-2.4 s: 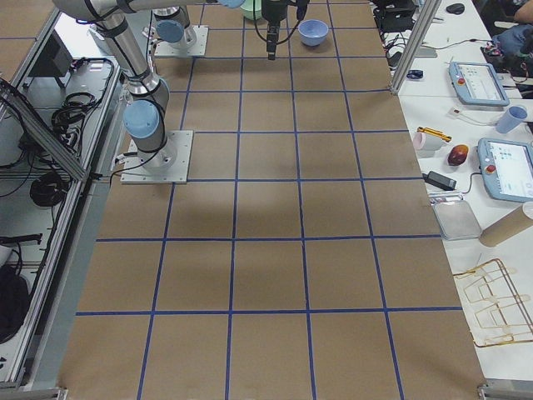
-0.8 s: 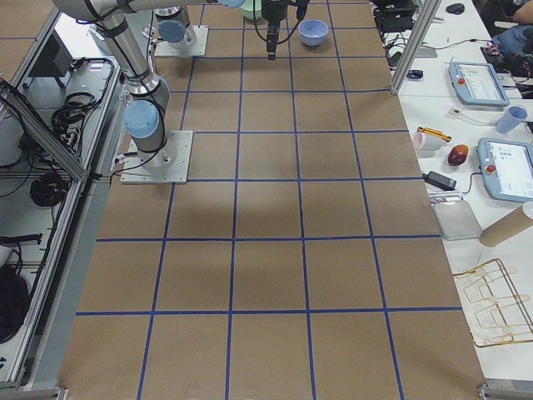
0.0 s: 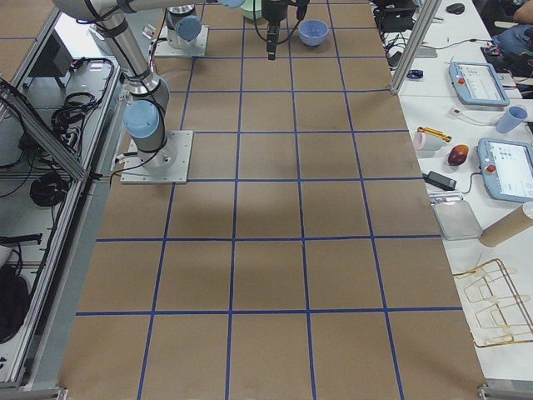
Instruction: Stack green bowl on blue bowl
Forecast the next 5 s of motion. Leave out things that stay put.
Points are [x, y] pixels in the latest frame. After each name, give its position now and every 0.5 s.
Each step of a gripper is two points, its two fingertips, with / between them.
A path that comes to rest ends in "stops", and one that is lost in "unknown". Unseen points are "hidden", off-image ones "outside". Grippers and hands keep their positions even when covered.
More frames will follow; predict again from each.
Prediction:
robot's left gripper: outside outside outside outside outside/[252, 2] [250, 0]/[250, 5] [248, 3]/[248, 8] [248, 5]/[247, 9] [248, 8]/[248, 9] [249, 7]/[249, 8] outside

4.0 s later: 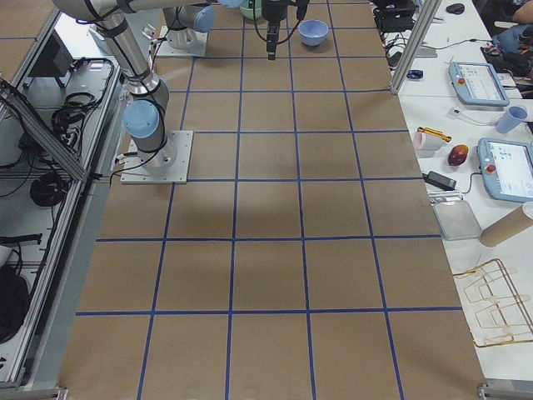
green bowl: [253, 8] hidden hidden hidden hidden hidden [311, 6] [318, 13] [321, 17] [319, 19] [317, 22]
robot's left gripper: [248, 8]/[248, 9] [249, 7]/[249, 7] outside outside outside [290, 0]/[291, 0] [304, 7]/[304, 7] [312, 15]/[312, 16] stops

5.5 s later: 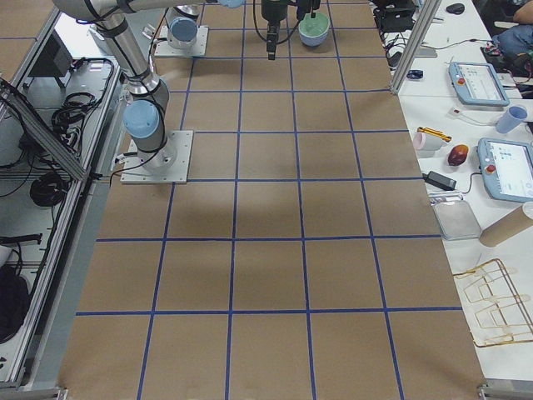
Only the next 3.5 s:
robot's left gripper: [305, 14]/[309, 18] [304, 3]/[309, 9] outside/[307, 0] outside outside outside stops

